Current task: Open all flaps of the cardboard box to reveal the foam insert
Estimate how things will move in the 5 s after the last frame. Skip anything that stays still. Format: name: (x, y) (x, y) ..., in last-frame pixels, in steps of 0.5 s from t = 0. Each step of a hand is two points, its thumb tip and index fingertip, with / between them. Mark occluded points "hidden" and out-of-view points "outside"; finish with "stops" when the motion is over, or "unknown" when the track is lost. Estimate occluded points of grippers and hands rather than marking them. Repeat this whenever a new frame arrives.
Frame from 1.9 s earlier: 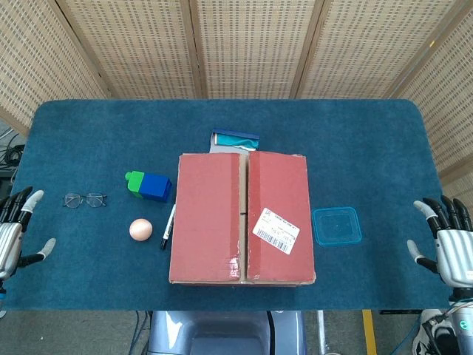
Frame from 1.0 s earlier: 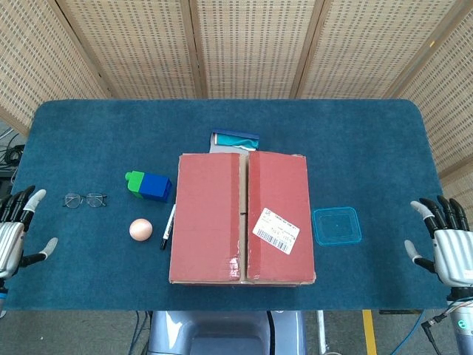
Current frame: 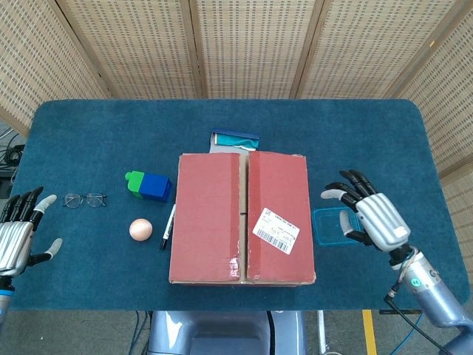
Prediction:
left robot hand: (61, 240)/(55, 196) (64, 241)/(61, 198) (65, 242)/(62, 199) (64, 242)/(61, 200) (63, 243)/(59, 201) (64, 242)/(60, 200) (64, 242)/(60, 200) (64, 242)/(60, 200) (65, 240)/(62, 197) (67, 239)/(64, 196) (68, 239)/(66, 195)
right robot hand: (344, 212)/(321, 195) (286, 214)/(266, 212) (270, 215)/(251, 213) (261, 216)/(243, 216) (261, 217)/(244, 217) (257, 218)/(241, 218) (255, 216)/(240, 216) (258, 213)/(244, 213) (266, 205)/(253, 204) (289, 196)/(276, 192) (316, 187)/(302, 182)

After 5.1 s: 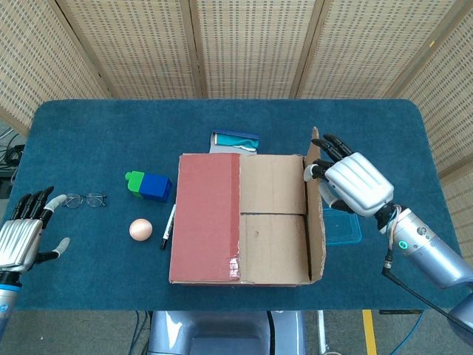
red cardboard box: (248, 217) (262, 215) (248, 220) stops
left robot hand: (68, 239)/(66, 195) (69, 238)/(67, 195) (70, 235)/(69, 192) (100, 224)/(118, 192) (140, 220)/(174, 201) (188, 231)/(224, 222) (224, 234)/(253, 231) (230, 229)/(249, 230) (221, 222)/(239, 221) (201, 213)/(220, 212) (156, 198)/(179, 194)
right robot hand: (321, 185)/(307, 180) (347, 180)/(333, 174) (363, 176)/(350, 167) (373, 184)/(358, 161) (378, 200)/(366, 165) (389, 215)/(382, 178) (395, 216)/(389, 179) (396, 217)/(392, 179) (395, 215)/(391, 178) (393, 212)/(389, 175) (392, 212)/(387, 175)

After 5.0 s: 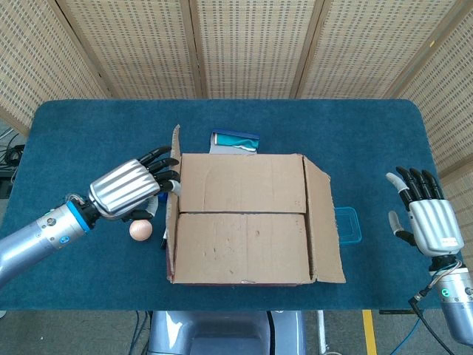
red cardboard box: (252, 219) (223, 216) (234, 220) (236, 220) (236, 220) (236, 220) (236, 220) (236, 220) (236, 220) (237, 215) (238, 204)
left robot hand: (156, 198)/(179, 194) (109, 195)/(132, 188) (129, 205)/(142, 173) (161, 207)/(180, 165) (186, 212)/(207, 169) (197, 215)/(217, 171) (202, 214)/(221, 170) (202, 208)/(218, 159) (196, 186)/(211, 130) (200, 150)/(210, 95) (195, 133)/(202, 81)
right robot hand: (392, 212)/(387, 175) (387, 212)/(383, 174) (389, 215)/(385, 176) (389, 215)/(385, 177) (392, 215)/(389, 177) (395, 215)/(393, 177) (401, 216)/(399, 178) (403, 216)/(401, 178) (404, 216)/(402, 177) (405, 216)/(403, 178) (407, 217)/(406, 179)

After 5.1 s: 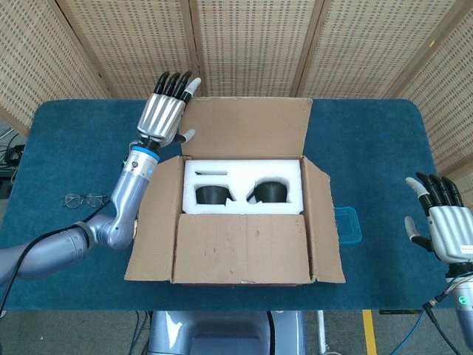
red cardboard box: (238, 201) (236, 213) (236, 214) (236, 214) (236, 214) (236, 214) (236, 214) (236, 214) (236, 214) (237, 222) (238, 234)
left robot hand: (194, 131)/(200, 79) (190, 140)/(193, 95) (197, 172)/(196, 148) (206, 202)/(201, 187) (214, 227)/(209, 208) (215, 230)/(210, 212) (214, 231)/(209, 214) (210, 235)/(212, 223) (208, 248)/(217, 238) (189, 285)/(213, 292) (181, 287)/(201, 292)

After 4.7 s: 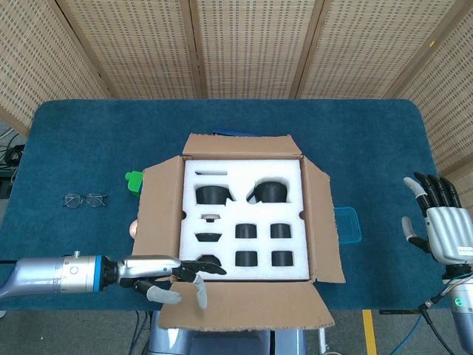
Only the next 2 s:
left robot hand: (180, 298)/(203, 308) (182, 279)/(200, 282) (141, 247)/(152, 225) (99, 223)/(102, 183) (65, 232)/(58, 193)
right robot hand: (405, 217)/(404, 178) (407, 217)/(407, 178) (409, 219)/(410, 179) (410, 222)/(411, 183) (406, 230)/(406, 192)

